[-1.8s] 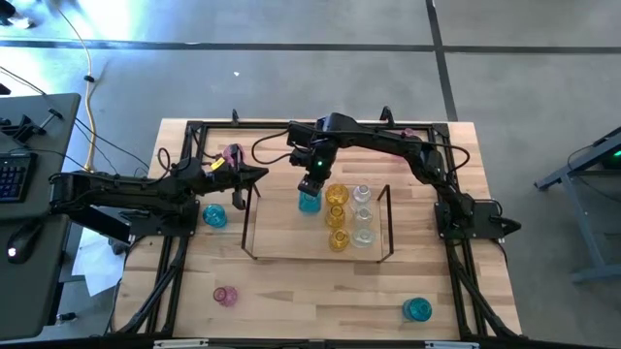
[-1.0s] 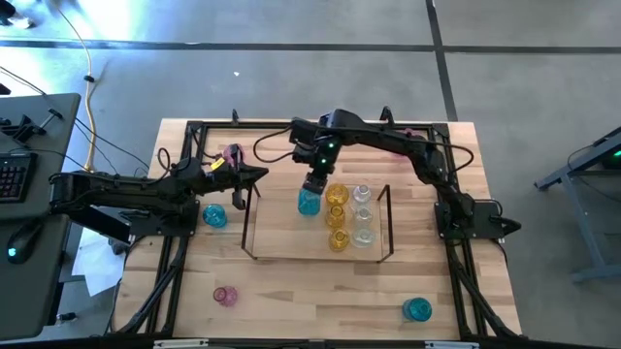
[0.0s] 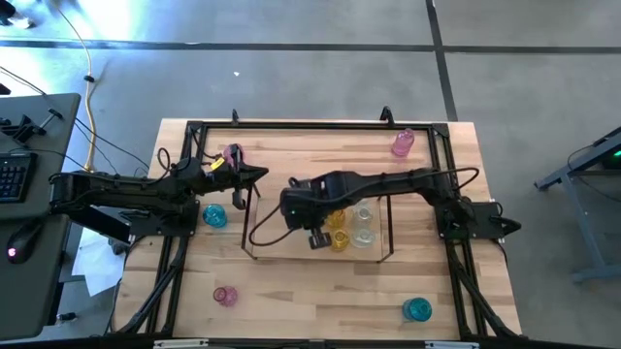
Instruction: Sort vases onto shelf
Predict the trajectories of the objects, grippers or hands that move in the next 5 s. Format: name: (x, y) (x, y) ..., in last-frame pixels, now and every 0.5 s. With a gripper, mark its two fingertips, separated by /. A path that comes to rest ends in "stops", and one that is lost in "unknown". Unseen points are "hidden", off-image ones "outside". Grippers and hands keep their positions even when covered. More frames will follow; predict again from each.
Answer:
robot's right gripper: (303, 221)/(303, 221) (306, 215)/(306, 215) (305, 207)/(305, 207) (307, 215)/(307, 215) (312, 170)/(312, 170) (307, 177)/(307, 177) (306, 183)/(306, 183) (307, 179)/(307, 179) (311, 183)/(311, 183) (307, 213)/(307, 213) (309, 211)/(309, 211)

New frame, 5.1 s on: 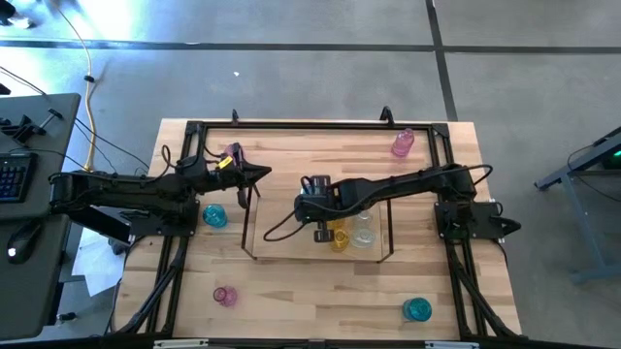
robot's right gripper: (311, 210)/(311, 210) (317, 206)/(317, 206) (319, 184)/(319, 184) (313, 173)/(313, 173) (317, 181)/(317, 181) (319, 183)/(319, 183) (320, 170)/(320, 170) (357, 161)/(357, 161) (397, 141)/(406, 137) (401, 136)/(418, 133) (396, 134)/(413, 131)

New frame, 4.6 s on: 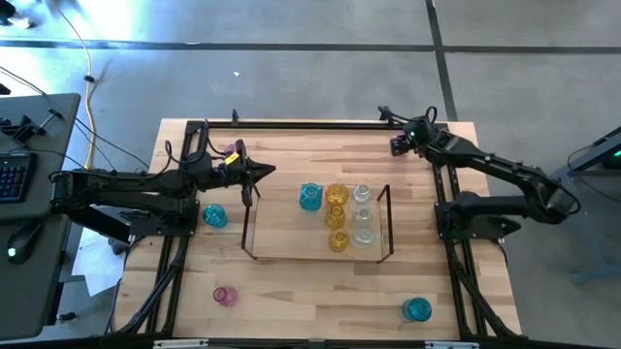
pink glass vase: (403, 142) (401, 142) (399, 142) (386, 142) (324, 151) (286, 177) (278, 190) (281, 196) (283, 200) stops
robot's left gripper: (276, 167)/(276, 167) (277, 168)/(277, 168) (277, 168)/(277, 168) (272, 160)/(272, 160) (267, 154)/(267, 154) (253, 146)/(253, 146) stops
robot's right gripper: (402, 137)/(418, 134) (395, 134)/(411, 131) (399, 131)/(404, 130) (373, 130)/(378, 127) (319, 141)/(322, 136) (275, 169)/(277, 163) (271, 187)/(272, 182) (272, 193)/(273, 188) (273, 197)/(274, 191) (276, 200)/(278, 187) (274, 203)/(276, 188)

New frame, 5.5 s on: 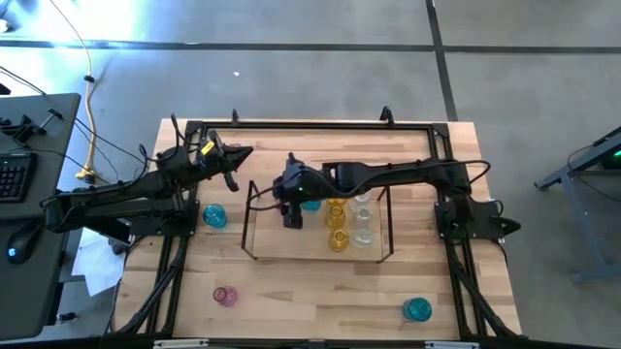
teal round glass vase: (417, 309) (417, 309) (417, 309) (417, 309) (417, 309) (417, 309) (417, 309) (416, 309) (405, 308) (365, 302) (329, 264)
robot's left gripper: (253, 148)/(253, 148) (256, 154)/(256, 154) (257, 161)/(257, 161) stops
robot's right gripper: (273, 204)/(274, 188) (320, 192)/(321, 190) (337, 221)/(337, 221) (345, 261)/(345, 261) (394, 296)/(394, 295) (414, 312)/(428, 300) (415, 318)/(429, 306) (422, 311)/(427, 306) (414, 311)/(418, 305) (376, 300)/(377, 293) (341, 253)/(340, 246)

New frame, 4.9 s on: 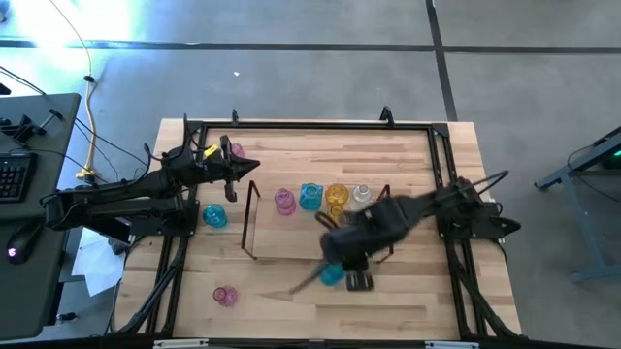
teal round glass vase: (333, 272) (313, 233) (311, 224) stops
robot's right gripper: (344, 265)/(343, 258) (323, 227)/(321, 221) (318, 219)/(316, 213) (316, 219)/(314, 213) (316, 219)/(314, 213) (314, 221)/(311, 209) (312, 220)/(308, 208) (335, 212)/(334, 211) (350, 212)/(350, 212) (346, 213)/(346, 213) (345, 211)/(345, 211)

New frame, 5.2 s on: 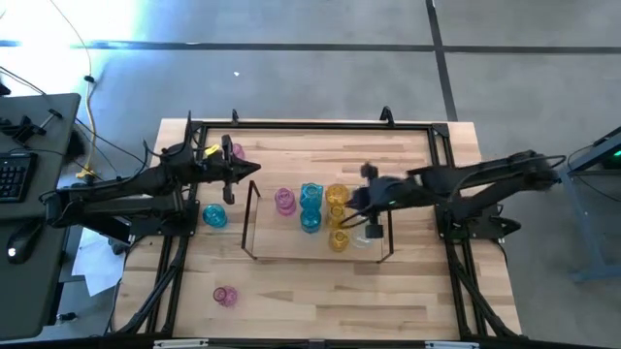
pink glass vase: (225, 296) (225, 296) (225, 296) (225, 296) (225, 296) (225, 296) hidden hidden hidden hidden (250, 297)
robot's left gripper: (261, 166)/(261, 166) (249, 164)/(249, 164) (227, 204)/(227, 204) (219, 268)/(219, 268) (225, 285)/(225, 291) (223, 283)/(224, 293) (222, 287)/(223, 296) (223, 289)/(223, 297) (220, 287)/(220, 293) (224, 291)/(224, 292) (262, 274)/(262, 274)
robot's right gripper: (345, 206)/(345, 206) (359, 189)/(359, 189) stops

